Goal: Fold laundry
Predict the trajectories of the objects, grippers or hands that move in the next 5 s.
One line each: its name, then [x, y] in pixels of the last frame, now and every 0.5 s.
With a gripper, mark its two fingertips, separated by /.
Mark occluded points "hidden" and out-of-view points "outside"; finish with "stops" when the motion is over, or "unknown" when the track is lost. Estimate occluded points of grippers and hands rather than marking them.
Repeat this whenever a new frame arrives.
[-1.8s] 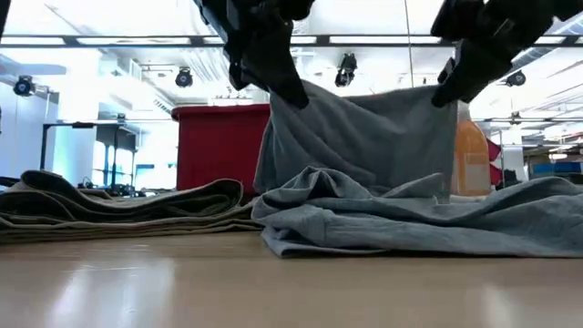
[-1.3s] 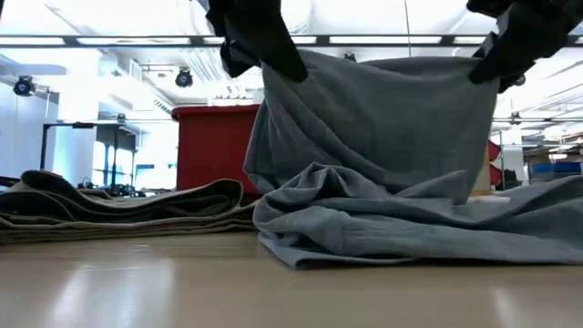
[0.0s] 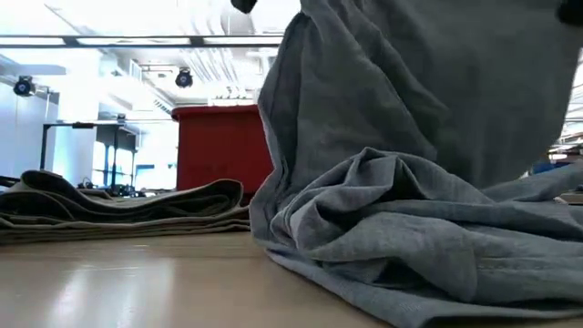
gray shirt: [433, 173] [446, 170] [456, 171] [455, 178] [465, 187] [465, 191] [430, 188] [393, 186] [392, 186] [407, 191] [412, 191]
left gripper: outside outside outside [483, 32]/[477, 29] [547, 91]/[541, 87] [574, 100]/[568, 97] [511, 75]/[506, 71] [455, 32]/[450, 28] outside [463, 32]/[457, 28] [503, 55]/[496, 51]

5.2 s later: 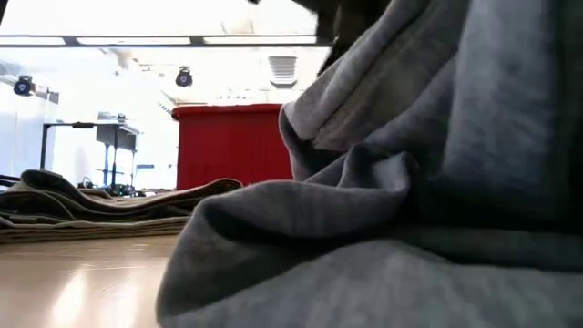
gray shirt: [414, 191] [423, 196] [431, 201] [437, 205] [437, 205] [437, 205] [414, 198] [353, 181] [291, 164] [344, 173] [445, 172]
left gripper: [519, 64]/[512, 60] [498, 62]/[490, 59] [477, 61]/[468, 58] [460, 59]/[451, 56] outside outside outside outside outside outside [302, 28]/[295, 27]

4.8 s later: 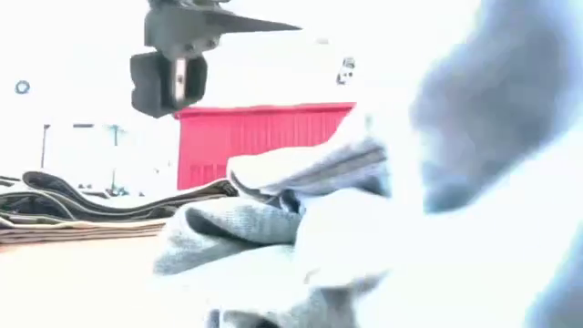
gray shirt: [424, 187] [478, 150] [432, 70] [310, 55] [292, 47] [275, 17] [295, 5] [281, 1] [292, 2] [283, 7] [186, 36]

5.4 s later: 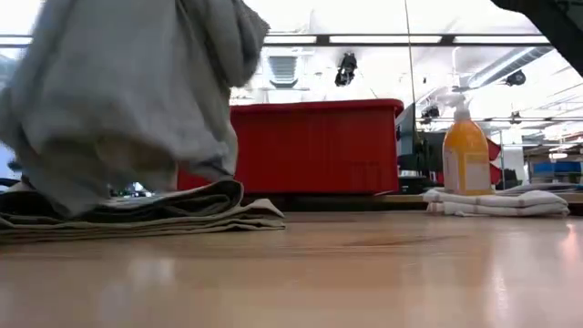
gray shirt: [128, 87] [176, 85] [214, 83] [237, 81] [251, 79] [239, 67] [187, 72] [118, 91] [103, 99] [101, 126] [108, 156]
left gripper: outside outside [199, 19]/[201, 28] [231, 39]/[214, 48] [260, 61]/[239, 66] [241, 55]/[229, 55] [164, 46]/[157, 46] [67, 51]/[62, 49] [39, 28]/[32, 26] [52, 69]/[45, 67] [85, 128]/[78, 125]
right gripper: outside outside [227, 14]/[232, 18] [246, 16]/[250, 19] [258, 13]/[263, 16] outside outside [185, 28]/[189, 31] [166, 44]/[171, 47] [167, 77]/[171, 80] [179, 123]/[184, 126]

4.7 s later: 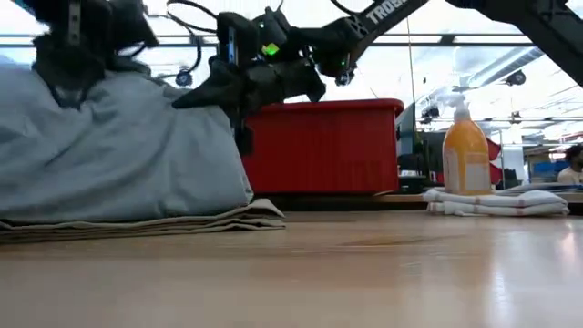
gray shirt: [105, 148] [110, 162] [114, 173] [112, 173] [110, 173] [109, 174] [107, 176] stops
left gripper: [75, 109]/[67, 108] [92, 140]/[85, 137] [111, 158]/[103, 155] [131, 127]/[124, 125] [151, 96]/[144, 95] [163, 77]/[157, 77] outside outside outside [52, 167]/[46, 166] [25, 166]/[19, 164]
right gripper: [171, 105]/[176, 108] [184, 135]/[189, 138] [194, 156]/[200, 160] [194, 143]/[200, 147] [195, 130]/[200, 134] [195, 124]/[200, 128] [197, 130]/[201, 133] [198, 135]/[202, 138] [192, 132]/[197, 135] [182, 122]/[186, 126] [197, 143]/[202, 146]

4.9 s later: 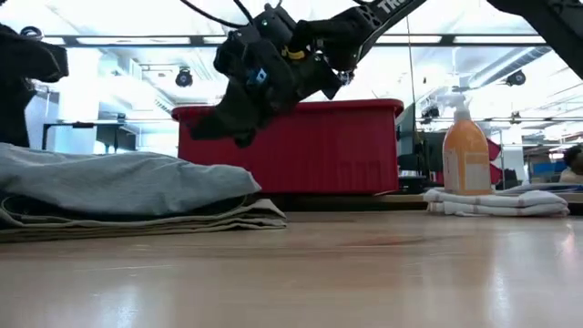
gray shirt: [105, 179] [105, 181] [109, 179] [109, 179] [114, 179] [114, 178] [113, 180] [109, 179] [107, 181] [90, 191] [68, 189]
folded khaki trousers: [124, 217] [124, 217] [129, 219] [129, 219] [129, 219] [129, 219] [129, 219] [128, 220] [123, 220] [99, 220] [75, 217]
left gripper: [25, 166]/[19, 164] outside [106, 101]/[100, 99] [180, 133]/[175, 132] [134, 174]/[128, 173] [119, 173]/[112, 172] [150, 171]/[142, 170] [137, 164]/[130, 163] [78, 157]/[70, 156] [55, 190]/[48, 189] [35, 194]/[27, 192]
right gripper: [190, 135]/[195, 138] [223, 177]/[229, 179] [250, 149]/[255, 152] [207, 83]/[210, 87] [200, 181]/[205, 184] [216, 184]/[222, 187] [220, 172]/[226, 176] [209, 133]/[213, 137] [211, 139]/[215, 143] [220, 115]/[225, 118] [238, 92]/[242, 96]

